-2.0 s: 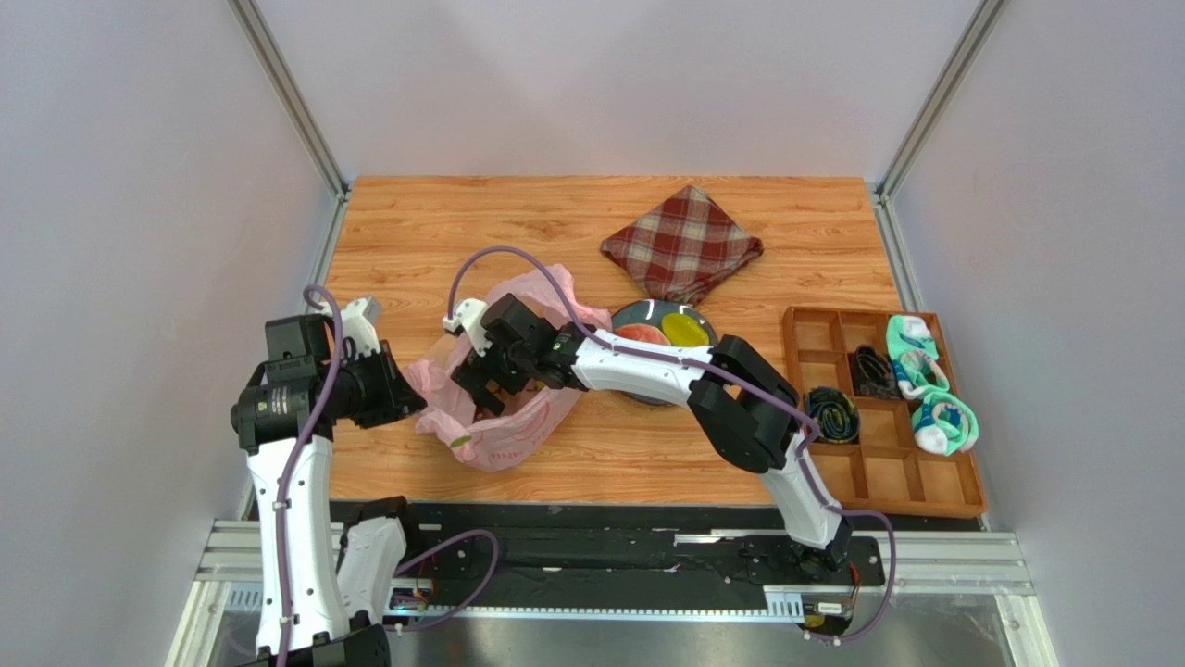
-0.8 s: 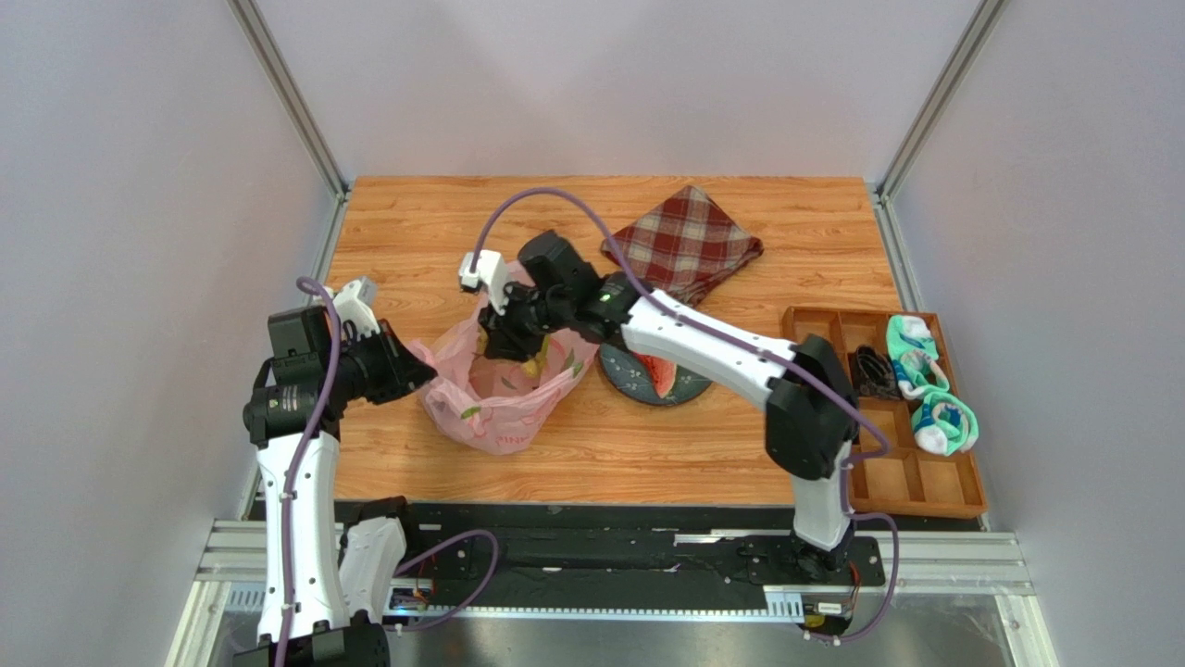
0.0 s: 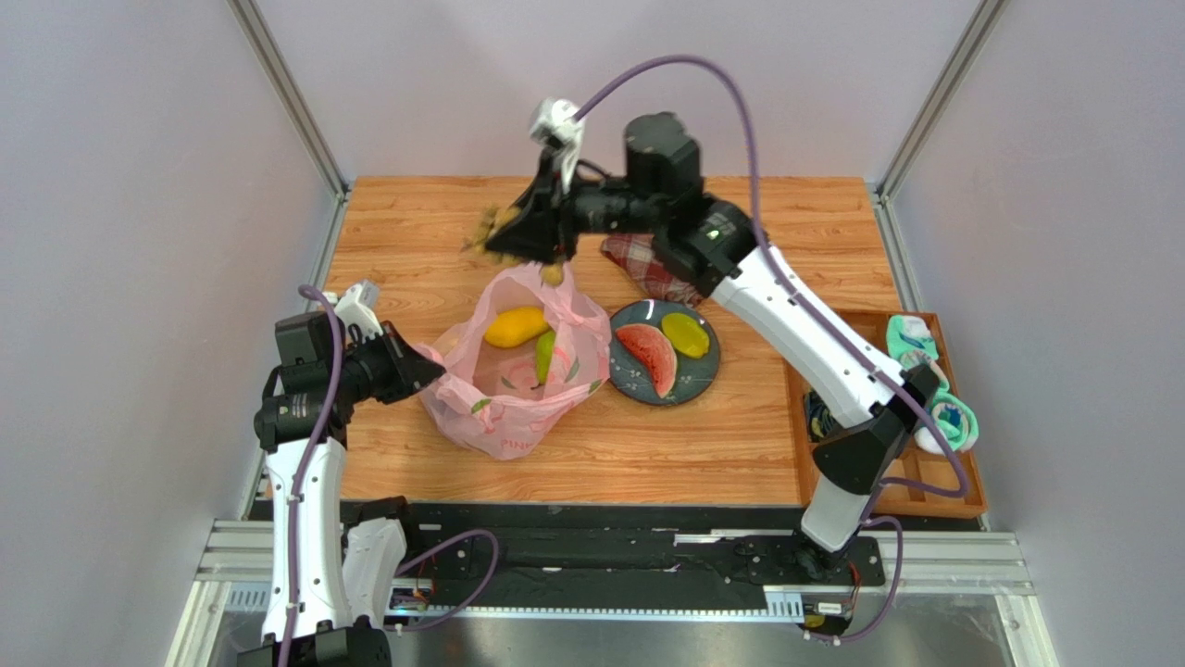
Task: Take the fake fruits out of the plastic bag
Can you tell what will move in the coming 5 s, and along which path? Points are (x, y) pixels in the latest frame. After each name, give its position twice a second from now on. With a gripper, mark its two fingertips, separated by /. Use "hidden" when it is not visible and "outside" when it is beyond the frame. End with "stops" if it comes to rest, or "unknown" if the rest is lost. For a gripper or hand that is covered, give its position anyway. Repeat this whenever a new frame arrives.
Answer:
brown longan bunch: (515, 243) (696, 249) (723, 350) (702, 328) (648, 317) (632, 331) (626, 342) stops
robot's left gripper: (443, 369)/(443, 369) (443, 369)/(443, 369) (443, 368)/(443, 368) (443, 368)/(443, 368) (442, 368)/(442, 368) (442, 368)/(442, 368) (441, 368)/(441, 368) (441, 368)/(441, 368) (441, 367)/(441, 367) (445, 376)/(445, 376) (444, 402)/(444, 402)
robot's right gripper: (489, 240)/(493, 229) (678, 244)/(688, 240) (697, 338)/(707, 337) (676, 315)/(686, 312) (624, 297)/(632, 291) (607, 311)/(614, 303) (596, 326)/(603, 317) (589, 343)/(611, 312) (593, 345)/(624, 308) (582, 251)/(611, 215) (511, 381)/(518, 361)

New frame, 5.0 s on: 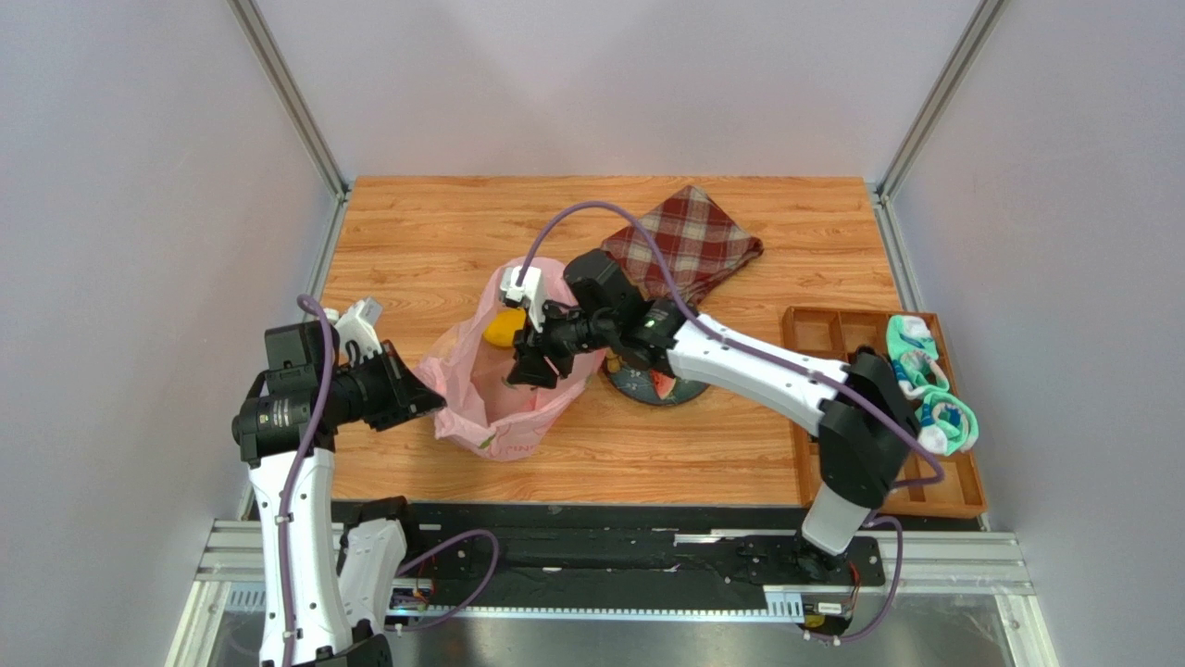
pink plastic bag: (513, 363) (504, 374) (504, 371) (499, 367) (486, 358) (481, 354) (503, 337) (500, 342) (503, 350) (499, 350) (512, 368)
dark red apple: hidden hidden hidden hidden hidden hidden (478, 380) hidden hidden hidden (517, 400)
yellow mango: (511, 328) (509, 330) (512, 327) (507, 326) hidden hidden hidden hidden (504, 341) (504, 341) (506, 352)
robot's left gripper: (444, 400)/(444, 400) (440, 421)/(440, 421) (440, 422)/(440, 422) (451, 408)/(451, 408) (466, 411)/(466, 411) (467, 413)/(467, 413) (449, 390)/(449, 390) (449, 383)/(449, 383) (446, 408)/(446, 408) (449, 408)/(449, 408) (461, 409)/(461, 409)
robot's right gripper: (509, 379)/(514, 358) (496, 462)/(507, 434) (487, 422)/(512, 384) (453, 415)/(485, 378) (420, 415)/(454, 389) (404, 397)/(430, 376) (467, 376)/(484, 346) (497, 385)/(513, 348) (508, 407)/(527, 367) (505, 396)/(528, 362) (540, 454)/(550, 403)

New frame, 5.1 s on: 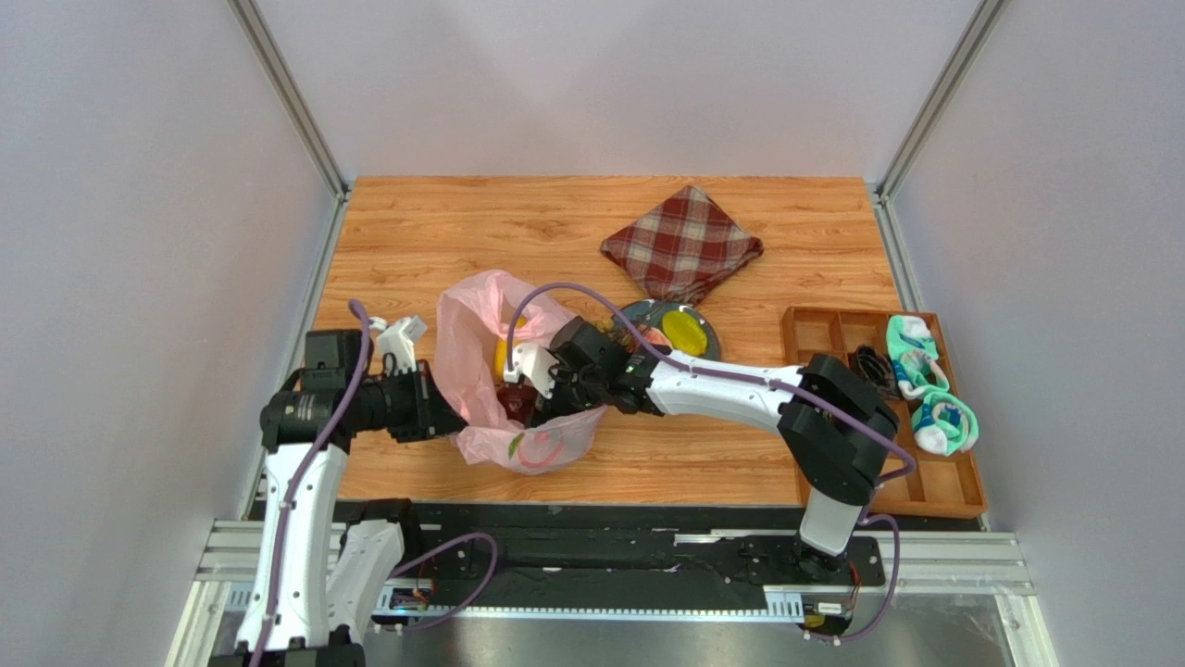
pink plastic bag: (517, 374) (514, 371) (513, 368) (513, 363) (544, 350) (550, 323) (506, 333) (452, 386) stops
dark red apple: (517, 400) (532, 399) (529, 387) (519, 367) (575, 292) (559, 274) (506, 263) (539, 232) (676, 178) hidden hidden
yellow mango: (507, 356) hidden hidden (498, 376) (543, 348) hidden hidden (461, 395) stops
green pear: hidden hidden hidden hidden (572, 334) hidden hidden (480, 380) stops
robot's left gripper: (468, 426)/(468, 426) (482, 430)/(482, 430) (481, 425)/(481, 425) (481, 417)/(481, 417) (480, 411)/(480, 411) (470, 347)/(470, 347) (405, 283)/(405, 283) (428, 344)/(428, 344) stops
robot's right gripper: (550, 442)/(562, 391) (505, 404)/(520, 357) (507, 430)/(518, 390) (505, 383)/(517, 341) (566, 320)/(579, 277) (525, 341)/(527, 315) (454, 307)/(448, 277) (518, 246)/(520, 212) (698, 355)/(716, 312) (710, 382)/(715, 338) (692, 387)/(694, 342)

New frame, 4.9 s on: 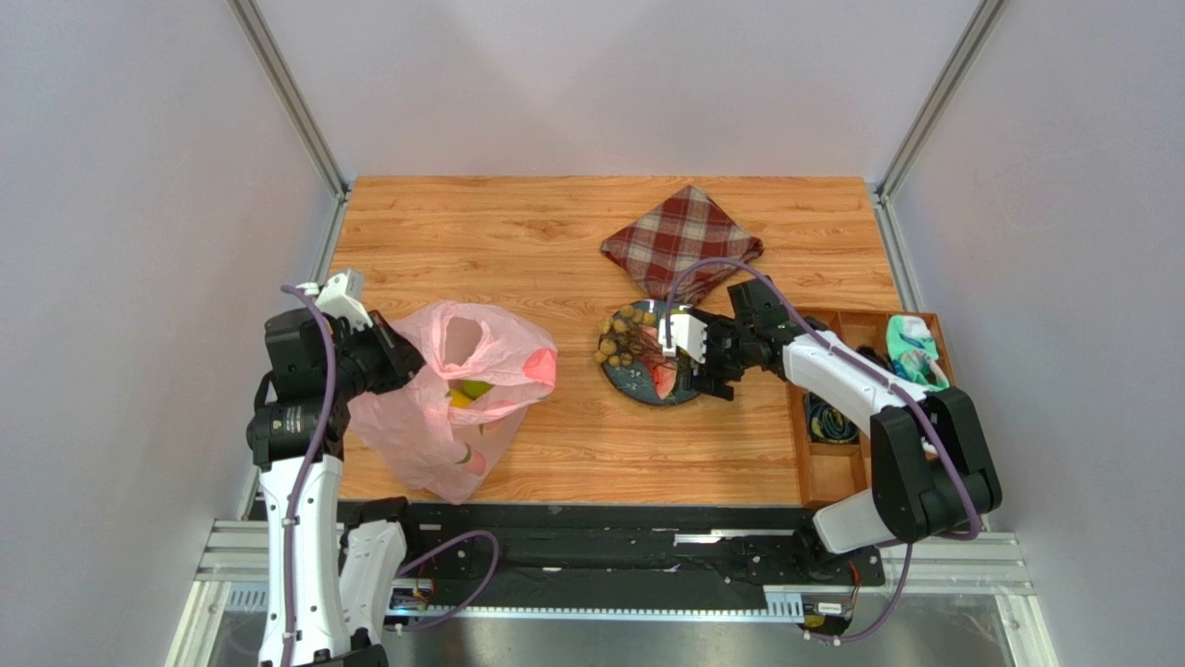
pink plastic bag: (452, 395) (452, 395) (452, 395) (451, 396) (470, 323) (483, 276) (499, 272) (512, 277) (511, 291) (520, 355) (525, 342)
yellow mango: (459, 396) (460, 397) (462, 398) (464, 398) hidden hidden (507, 267) hidden (500, 283) (516, 335) (509, 337)
green pear: (474, 385) (473, 385) (475, 385) (477, 387) hidden hidden (539, 267) (534, 268) hidden (544, 328) (554, 328)
robot's left gripper: (428, 351)/(428, 351) (428, 353)/(428, 353) (435, 354)/(435, 354) (438, 356)/(438, 356) (444, 298)/(444, 298) (401, 207)/(402, 207) (456, 288)/(480, 298) (524, 289)/(530, 291) (479, 355)/(499, 347) (485, 381)/(506, 374) (503, 323)/(532, 320)
robot's right gripper: (696, 387)/(699, 344) (693, 384)/(698, 333) (622, 285)/(644, 231) (486, 396)/(480, 327) (470, 254)/(470, 254) (513, 204)/(513, 204) (570, 294)/(570, 294) (562, 271)/(562, 271) (569, 321)/(569, 321) stops

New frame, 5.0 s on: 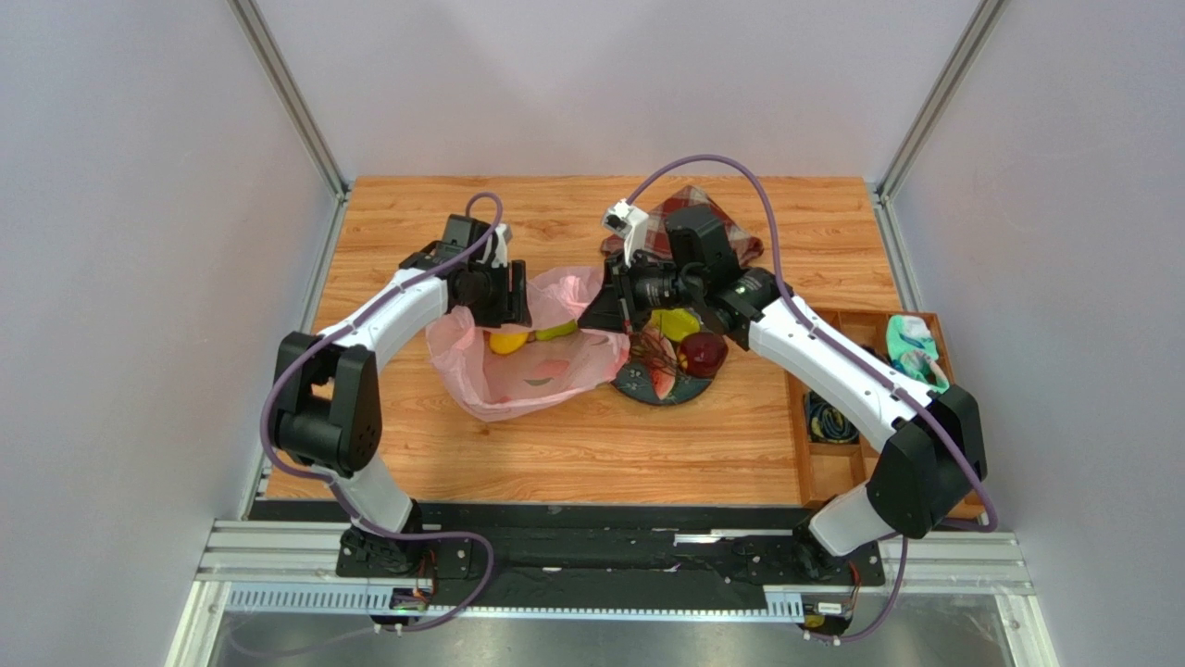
pink plastic bag: (526, 343) (517, 332) (495, 303) (494, 306) (512, 286) (522, 287) (530, 300) stops
yellow mango: (509, 337) (513, 329) (523, 313) (517, 329) (520, 328) (503, 286) (545, 275) (616, 342) (632, 376) stops
green pear: (554, 328) (560, 326) (553, 301) (555, 305) (561, 295) (565, 293) hidden (581, 278) hidden (562, 275) (559, 278)
robot's left gripper: (501, 324)/(531, 322) (491, 314)/(521, 318) (508, 316)/(540, 330) (499, 300)/(539, 312) (506, 320)/(539, 328) (502, 283)/(531, 296) (549, 281)/(564, 319) (616, 341)/(614, 379) (628, 366)/(606, 396) (640, 366)/(615, 392) (651, 360)/(622, 396)
robot's right gripper: (580, 322)/(580, 322) (583, 301)/(583, 301) (546, 234)/(546, 234) (542, 249)/(542, 249) (546, 256)/(546, 256) (560, 242)/(560, 242) (553, 206)/(553, 206) (560, 208)/(560, 208) (564, 213)/(564, 213) (564, 228)/(564, 228) (565, 227)/(565, 227)

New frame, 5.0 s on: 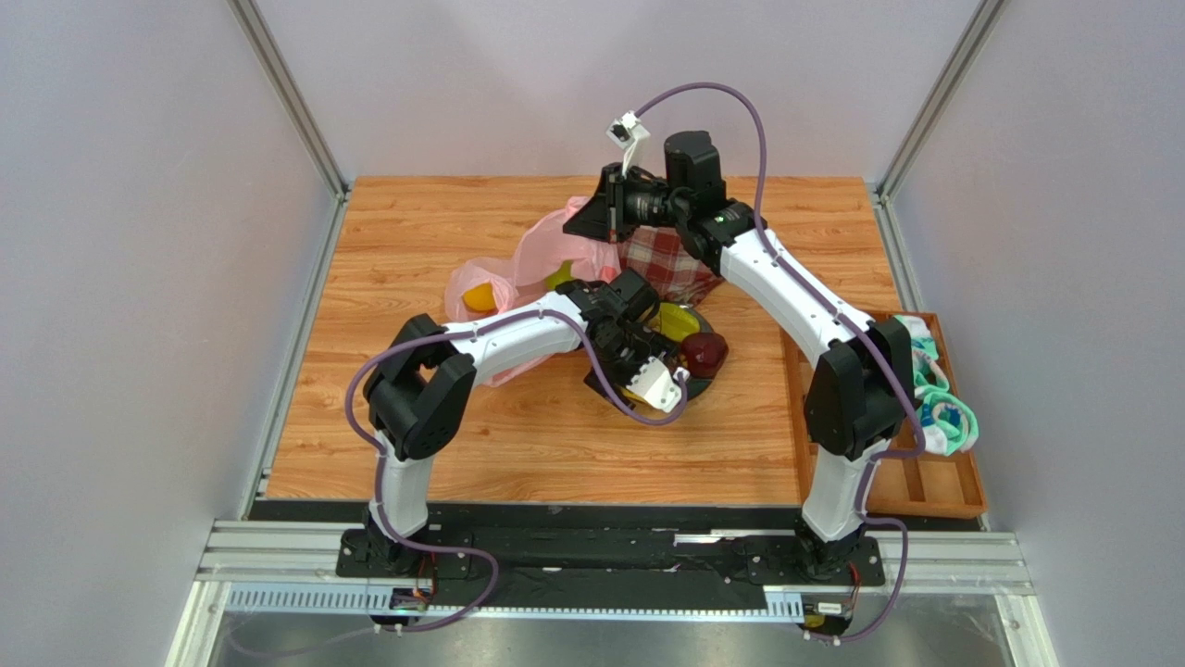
pink plastic bag: (531, 298) (531, 297) (531, 293) (528, 325) (497, 310) (511, 331) (513, 314) (514, 305) (518, 285) (524, 285) (502, 303)
green pear: (559, 278) (562, 279) (566, 280) (562, 302) (546, 306) (542, 313) hidden (541, 308) (544, 308) (546, 311) (516, 320)
small orange fruit: (480, 298) (481, 300) hidden hidden (472, 306) hidden hidden hidden hidden hidden (506, 287)
robot's left gripper: (651, 360)/(622, 396) (645, 361)/(616, 402) (592, 301)/(592, 358) (525, 312)/(539, 330) (415, 242)/(442, 253) (513, 315)/(529, 336) (516, 333)/(524, 349) (489, 310)/(513, 342) (482, 282)/(515, 311) (490, 302)/(510, 320) (479, 287)/(501, 313)
robot's right gripper: (565, 227)/(565, 227) (565, 228)/(565, 228) (570, 235)/(570, 235) (568, 294)/(568, 294) (567, 299)/(567, 299) (563, 299)/(563, 299) (556, 260)/(556, 260) (540, 261)/(540, 261) (542, 268)/(542, 268) (539, 266)/(539, 266) (547, 255)/(547, 255)

